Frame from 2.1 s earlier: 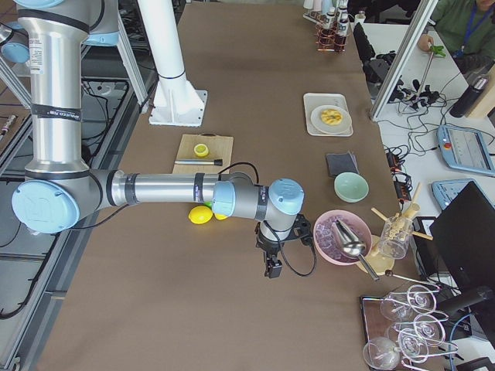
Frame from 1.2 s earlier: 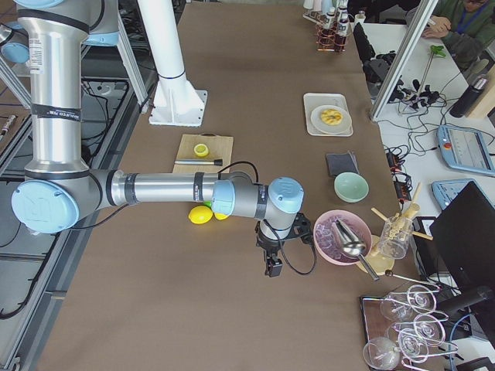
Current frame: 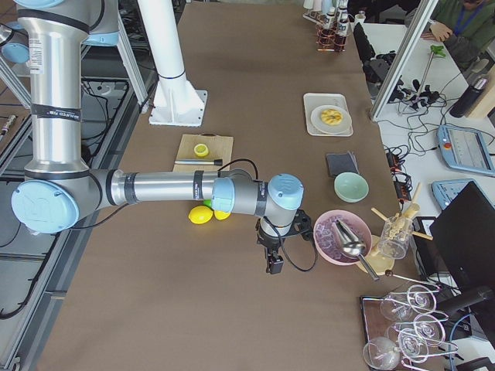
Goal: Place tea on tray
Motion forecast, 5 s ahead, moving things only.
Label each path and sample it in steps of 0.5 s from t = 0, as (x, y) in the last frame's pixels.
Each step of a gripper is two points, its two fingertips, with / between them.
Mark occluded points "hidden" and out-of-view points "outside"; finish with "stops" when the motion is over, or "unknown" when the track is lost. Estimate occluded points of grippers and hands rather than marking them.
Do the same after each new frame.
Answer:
robot's left gripper: outside outside outside outside outside outside outside/(321, 2) (325, 6)/(325, 12) (328, 6)/(328, 12) (332, 6)/(331, 11) (333, 6)/(334, 12)
robot's right gripper: (261, 245)/(269, 270) (260, 245)/(269, 271) (257, 246)/(265, 272) (256, 246)/(265, 272) (265, 234)/(275, 260) (275, 220)/(285, 245) (276, 219)/(286, 244) (277, 219)/(287, 244) stops

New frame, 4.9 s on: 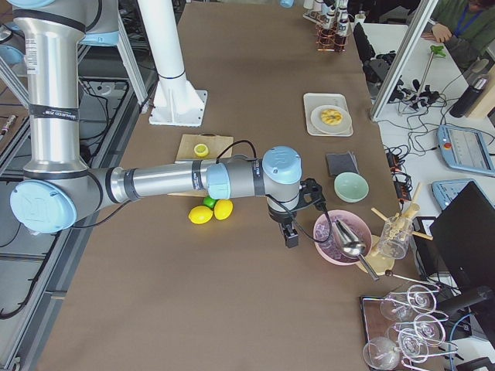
dark tea bottle with white cap: (327, 28) (327, 28) (327, 28) (327, 28) (327, 28) (327, 28) (327, 28) (327, 28) (329, 20) (323, 11) (316, 3)
robot's left gripper: (333, 6)/(333, 12) (334, 7)/(335, 12) (334, 9)/(334, 14) (334, 10)/(335, 15) (333, 11)/(334, 15) (333, 11)/(333, 15) (333, 12)/(333, 15) (334, 12)/(334, 14) (337, 3)/(337, 6) outside outside

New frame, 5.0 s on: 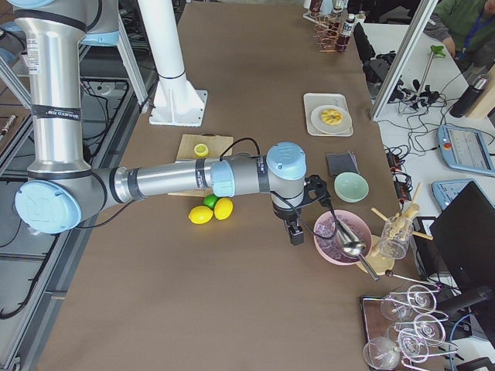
dark tea bottle with white cap: (316, 3) (308, 21) (299, 39) (284, 62) (269, 85) (266, 91) stops
robot's left gripper: outside outside (308, 13)/(305, 15) (295, 46)/(291, 48) (274, 70)/(269, 73) (270, 76)/(265, 79) (270, 77)/(265, 80) (272, 74)/(264, 79) (279, 61)/(268, 66) (293, 38)/(286, 41) (289, 4)/(285, 6)
robot's right gripper: (283, 216)/(294, 241) (285, 215)/(296, 240) (285, 214)/(297, 239) (285, 214)/(297, 239) (288, 211)/(300, 236) (299, 190)/(312, 212) (306, 163)/(320, 182) (304, 146)/(319, 164) (300, 116)/(314, 132) (289, 87)/(303, 102) (272, 73)/(285, 85)

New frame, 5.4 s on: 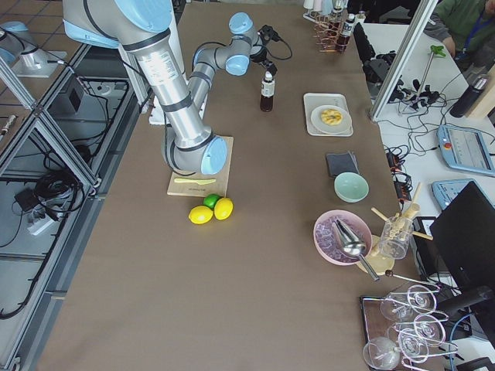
dark tea bottle with white cap: (267, 92) (267, 92) (267, 92) (267, 92) (267, 92) (267, 92) (267, 92) (267, 92) (270, 90) (274, 87) (283, 84)
robot's right gripper: (262, 65)/(275, 76) (258, 66)/(269, 75) (260, 68)/(271, 77) (260, 71)/(270, 80) (262, 73)/(270, 80) (266, 74)/(273, 80) (268, 75)/(274, 81) (269, 73)/(274, 78) (269, 73)/(273, 77) (274, 69)/(278, 72) (286, 66)/(289, 69)

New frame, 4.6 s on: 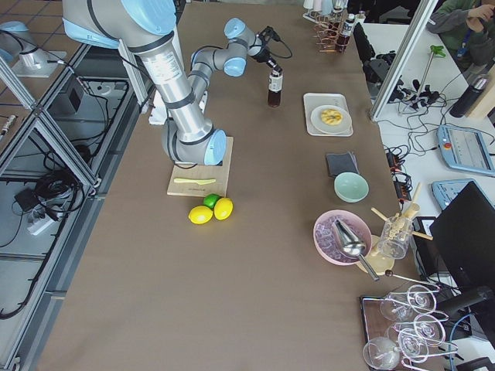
dark tea bottle with white cap: (275, 87) (285, 83) (294, 80) (303, 78) (312, 80) (320, 82) (327, 84) stops
robot's right gripper: (276, 68)/(280, 72) (288, 65)/(291, 69) (300, 59)/(303, 63) (316, 59)/(320, 62) (330, 63)/(333, 66) (333, 65)/(336, 68) (333, 65)/(337, 69) (331, 58)/(339, 68) (332, 53)/(340, 65) (329, 86)/(336, 100) (303, 157)/(311, 174)

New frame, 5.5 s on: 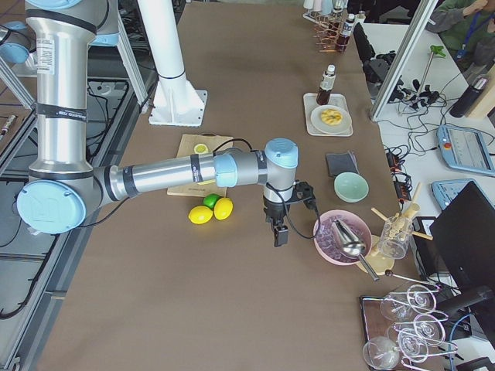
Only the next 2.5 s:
robot's right gripper: (270, 223)/(278, 245) (259, 236)/(263, 263) (260, 232)/(263, 259) (259, 231)/(262, 258) (259, 236)/(261, 263) (258, 236)/(260, 264)

